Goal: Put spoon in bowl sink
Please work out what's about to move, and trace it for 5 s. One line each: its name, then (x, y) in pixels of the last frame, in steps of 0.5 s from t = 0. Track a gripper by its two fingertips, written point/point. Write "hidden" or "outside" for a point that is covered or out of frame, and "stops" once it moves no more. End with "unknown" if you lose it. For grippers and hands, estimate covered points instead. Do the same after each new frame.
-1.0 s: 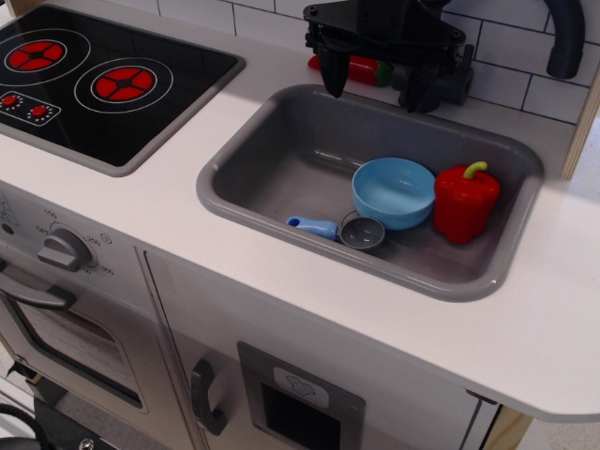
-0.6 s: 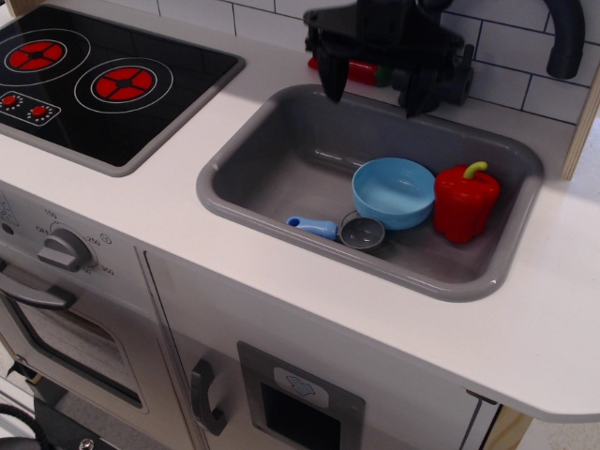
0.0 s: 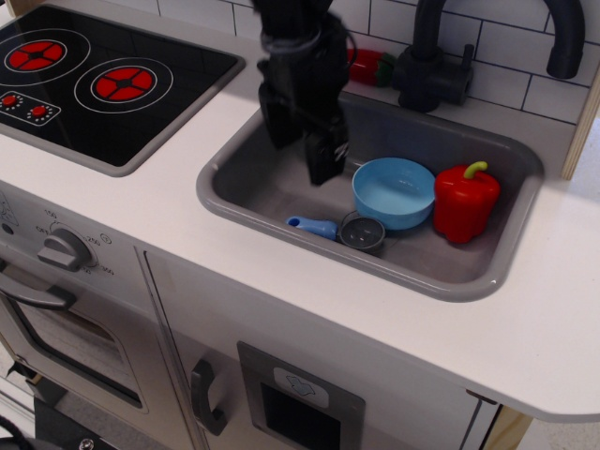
gray spoon with blue handle: (340, 231) (340, 231) (340, 231) (342, 231) (348, 233) (349, 210) (362, 152) (355, 143) (382, 162) (380, 186) (382, 186)
black robot gripper: (279, 148)/(317, 185) (270, 181)/(303, 219) (273, 216)/(305, 246) (282, 219)/(305, 243) (296, 219)/(304, 240) (297, 203)/(304, 223) (302, 153)/(316, 172) (295, 145)/(315, 165) (319, 161)/(339, 181) (316, 155)/(347, 181) (327, 135)/(367, 165)

